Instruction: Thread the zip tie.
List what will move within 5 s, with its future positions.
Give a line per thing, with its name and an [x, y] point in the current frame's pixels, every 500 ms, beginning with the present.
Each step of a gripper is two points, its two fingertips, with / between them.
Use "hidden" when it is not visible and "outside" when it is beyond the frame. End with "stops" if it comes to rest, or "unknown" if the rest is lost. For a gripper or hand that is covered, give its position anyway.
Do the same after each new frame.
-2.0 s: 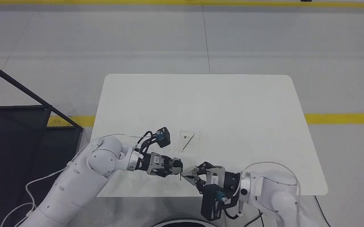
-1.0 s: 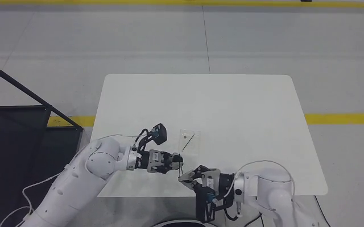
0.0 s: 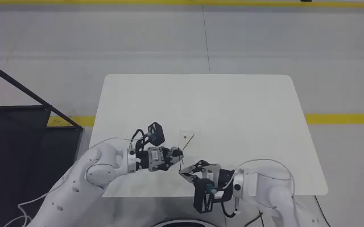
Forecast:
black zip tie: [180, 166] [181, 159] [181, 157] stops
robot's right gripper: [178, 173]/[178, 173] [181, 163]/[181, 163] [184, 155]/[184, 155] [179, 170]/[186, 148] [181, 171]/[188, 149] [178, 165]/[183, 149] [177, 161]/[179, 154] [178, 157]/[178, 156] stops

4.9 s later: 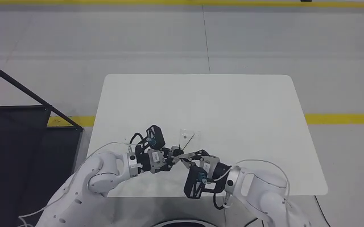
black zip tie: [181, 155] [181, 156] [181, 154] [178, 151] [174, 148] [173, 147] [173, 146] [173, 145] [174, 149] [177, 155] [178, 162]
black zip tie: [182, 153] [182, 153] [182, 152] [179, 148] [177, 146] [176, 145] [177, 145] [176, 144] [181, 146] [185, 151] [185, 158]
robot's left gripper: [185, 154]/[185, 154] [185, 153]/[185, 153] [185, 153]/[185, 153] [181, 144]/[181, 144] [178, 143]/[178, 143] [178, 143]/[178, 143] [179, 142]/[179, 142] [178, 141]/[178, 141] [166, 130]/[178, 157] [153, 129]/[158, 154] [157, 133]/[153, 150]
robot's right gripper: [178, 157]/[179, 157] [179, 157]/[179, 157] [177, 167]/[185, 142] [184, 178]/[197, 137] [186, 171]/[200, 133] [178, 168]/[186, 139] [176, 156]/[179, 147] [178, 151]/[178, 151] [180, 149]/[180, 149] [184, 159]/[184, 159] [183, 165]/[183, 164]

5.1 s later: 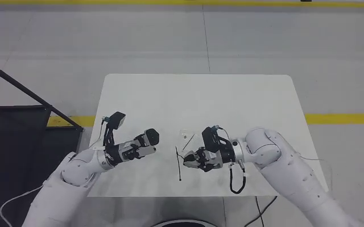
black zip tie: [179, 163] [173, 170] [171, 170] [170, 165] [167, 155] [162, 145] [161, 142] [162, 142] [164, 144] stops
black zip tie: [185, 159] [180, 164] [178, 165] [178, 163] [178, 161] [178, 158] [181, 157] [183, 157] [186, 158] [188, 160] [183, 162]
robot's left gripper: [157, 133]/[153, 150] [169, 138]/[163, 146] [170, 145]/[164, 149] [171, 147]/[168, 150] [169, 146]/[169, 146] [168, 141]/[168, 142] stops
robot's right gripper: [183, 165]/[183, 164] [178, 172]/[178, 172] [177, 169]/[177, 169] [177, 169]/[177, 169] [178, 168]/[178, 168] [180, 166]/[180, 166] [182, 167]/[182, 166] [185, 166]/[185, 165] [187, 165]/[187, 165] [188, 166]/[188, 166] [185, 170]/[184, 170]

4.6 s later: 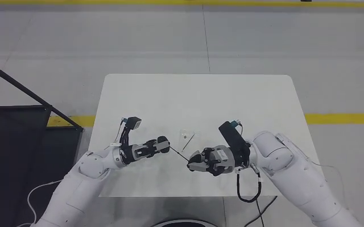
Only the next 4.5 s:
black zip tie: [166, 145] [166, 143] [174, 142] [182, 141] [188, 139] [191, 137] [190, 135] stops
black zip tie: [188, 160] [182, 162] [186, 162] [191, 159] [193, 155] [194, 153] hidden hidden [192, 148] [191, 147]
robot's left gripper: [170, 142]/[170, 142] [170, 141]/[169, 142] [159, 133]/[150, 140] [151, 131]/[137, 137] [151, 131]/[137, 137] [151, 131]/[137, 137] [149, 130]/[135, 136] [146, 129]/[131, 135] stops
robot's right gripper: [188, 167]/[188, 166] [184, 171]/[184, 171] [186, 170]/[186, 170] [193, 173]/[193, 172] [192, 168]/[192, 168] [206, 160]/[206, 160] [202, 155]/[203, 155] [197, 150]/[198, 150] [198, 152]/[201, 148] [200, 154]/[204, 148]

